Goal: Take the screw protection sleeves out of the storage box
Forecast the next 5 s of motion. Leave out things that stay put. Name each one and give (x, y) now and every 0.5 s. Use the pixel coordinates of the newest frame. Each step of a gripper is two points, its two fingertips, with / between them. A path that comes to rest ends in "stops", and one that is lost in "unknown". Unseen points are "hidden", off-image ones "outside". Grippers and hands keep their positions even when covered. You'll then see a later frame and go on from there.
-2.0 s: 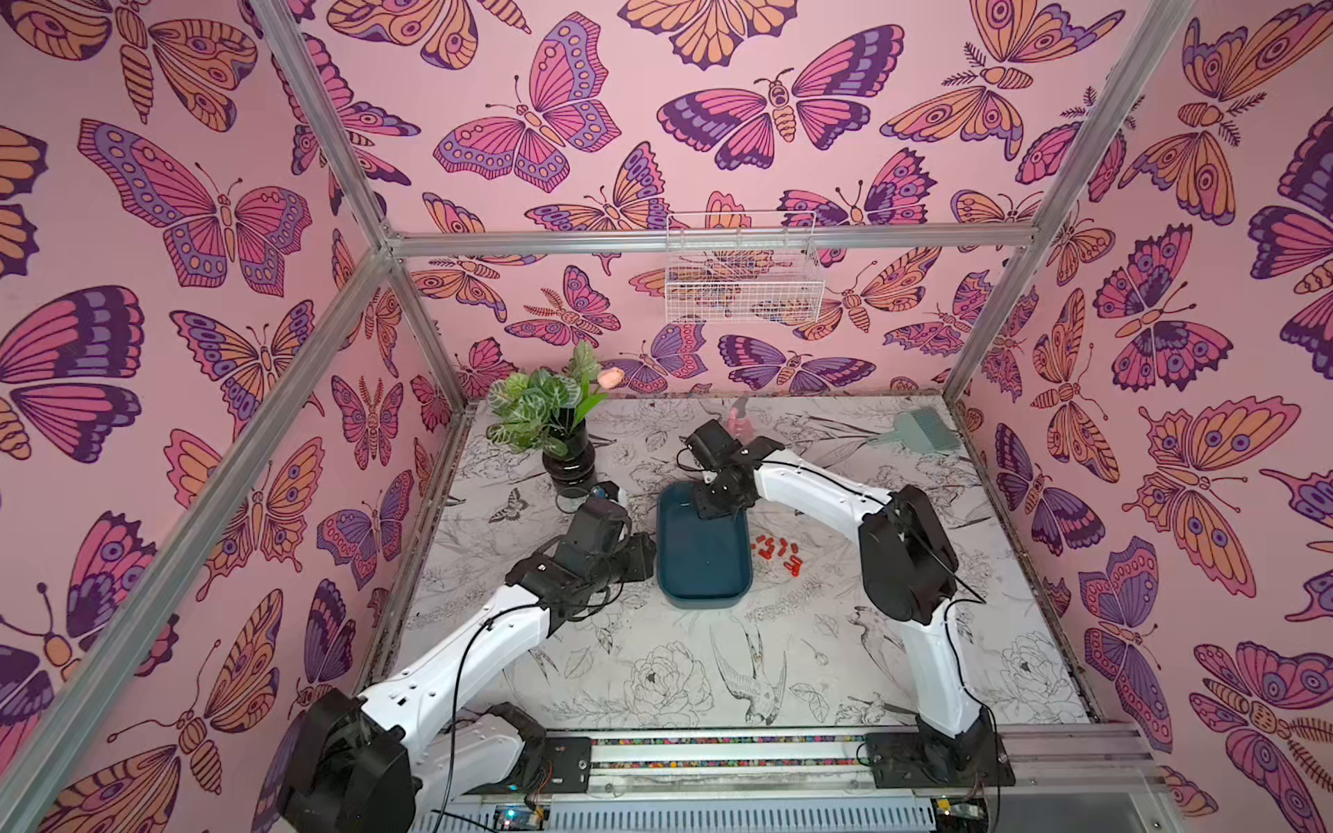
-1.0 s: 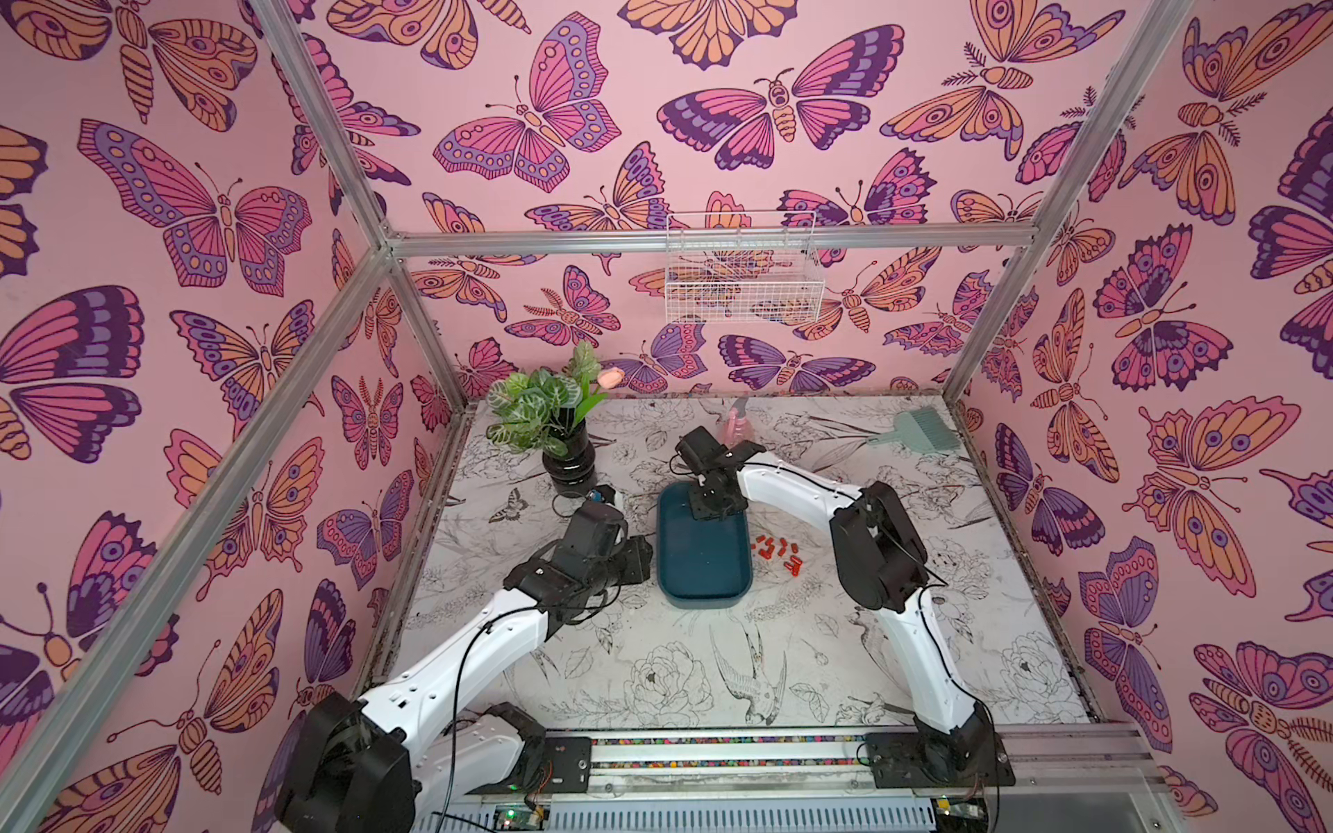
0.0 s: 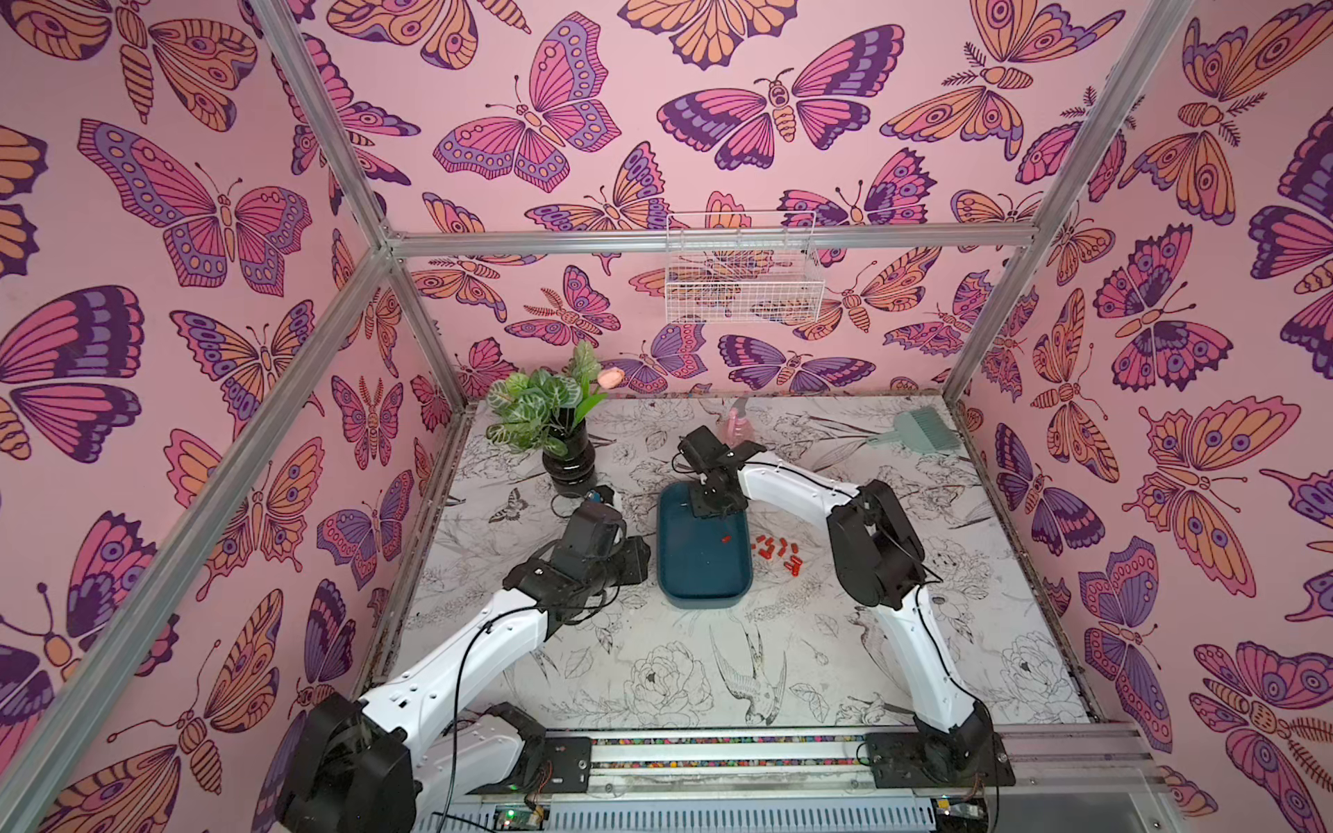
robot's left gripper: (624, 553)/(648, 550) (638, 540)/(661, 539) (685, 535)/(706, 537) (711, 548)/(731, 554) (722, 535)/(742, 541) (730, 544)/(748, 551) (728, 544)/(744, 550) (729, 544)/(741, 549) (731, 544)/(736, 546) (728, 537)/(731, 539) (736, 508)/(740, 509)
robot's right gripper: (704, 509)/(715, 507) (719, 513)/(734, 511) (763, 484)/(783, 482) (869, 508)/(893, 511) (897, 525)/(922, 528) (902, 533)/(926, 536) (902, 534)/(927, 536) (901, 534)/(926, 537) (901, 534)/(926, 537) (900, 534)/(924, 537) (886, 551)/(909, 554)

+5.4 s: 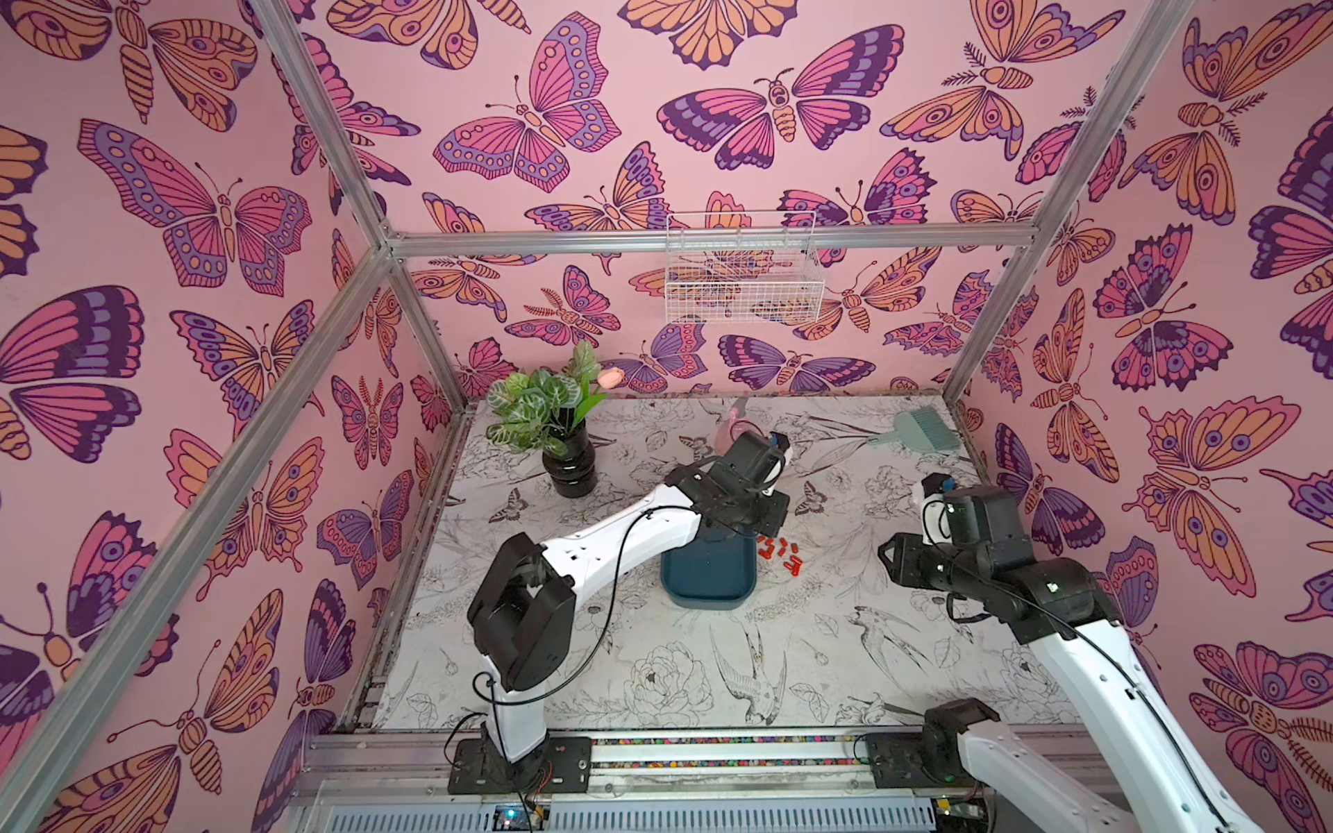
robot's left gripper: (776, 511)/(780, 512) (789, 533)/(793, 534) (793, 544)/(797, 546) (787, 548)/(790, 550) (780, 546)/(783, 548) (770, 539)/(773, 541) (781, 540)/(785, 542) (779, 540)/(789, 545) (781, 525)/(797, 534) (705, 509)/(725, 514) (644, 550)/(663, 552)
robot's right gripper: (879, 551)/(901, 554) (879, 551)/(902, 555) (879, 552)/(902, 555) (878, 552)/(901, 555) (877, 552)/(900, 555) (877, 552)/(899, 555) (876, 552)/(898, 556) (875, 552)/(898, 555) (870, 553)/(892, 556) (827, 532)/(847, 536) (771, 513)/(789, 515)

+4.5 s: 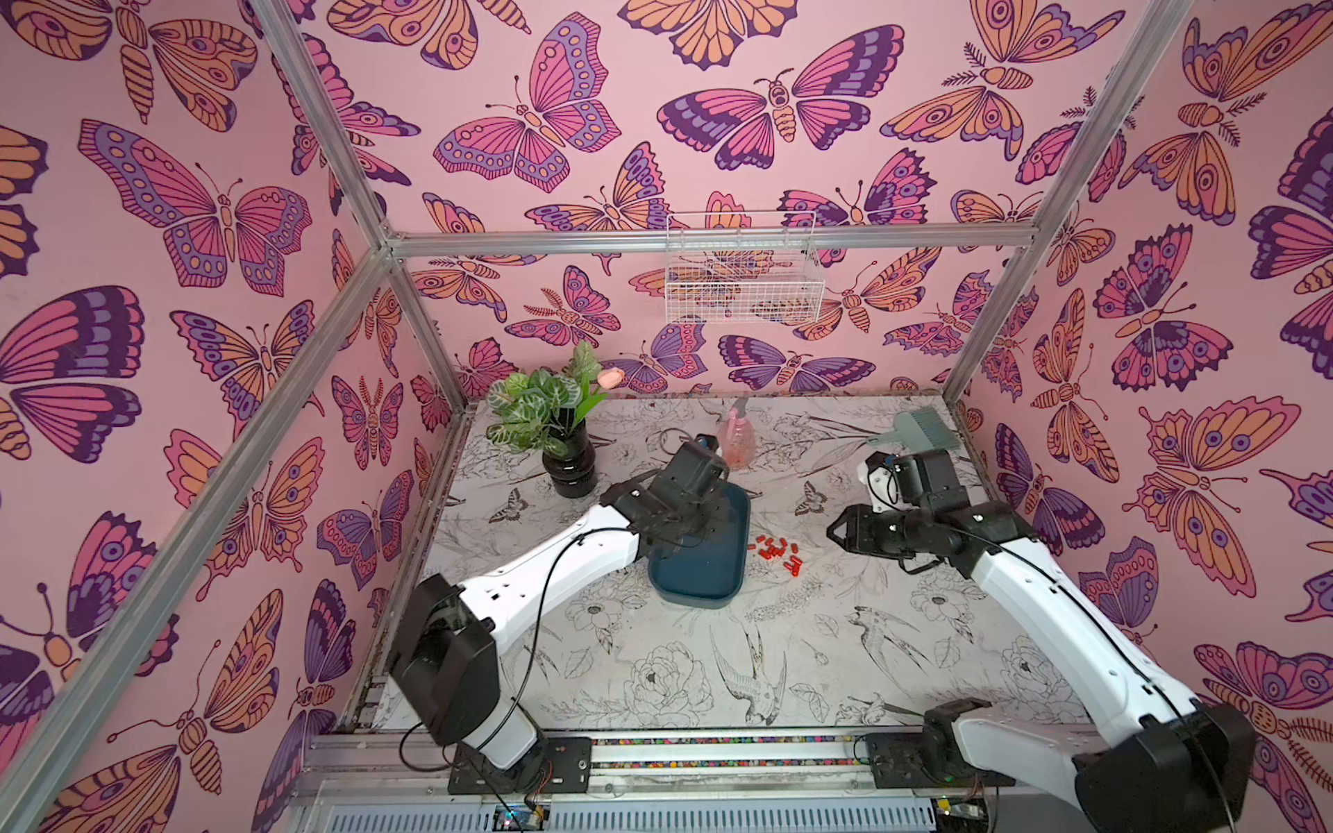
robot's left gripper: (706, 509)/(725, 514) (644, 550)/(663, 552) (624, 553)/(642, 554) (618, 556)/(637, 557) (614, 555)/(637, 555) (591, 531)/(622, 531) (561, 527)/(595, 524) (532, 531)/(570, 528) (523, 529)/(565, 527) (515, 516)/(564, 512) (530, 513)/(579, 514)
robot's right gripper: (827, 533)/(847, 536) (771, 513)/(789, 515) (733, 518)/(750, 518) (723, 507)/(740, 508) (719, 500)/(741, 502) (754, 483)/(786, 479) (800, 497)/(851, 492) (840, 511)/(894, 509) (879, 522)/(934, 528) (888, 505)/(941, 514) (889, 503)/(941, 514)

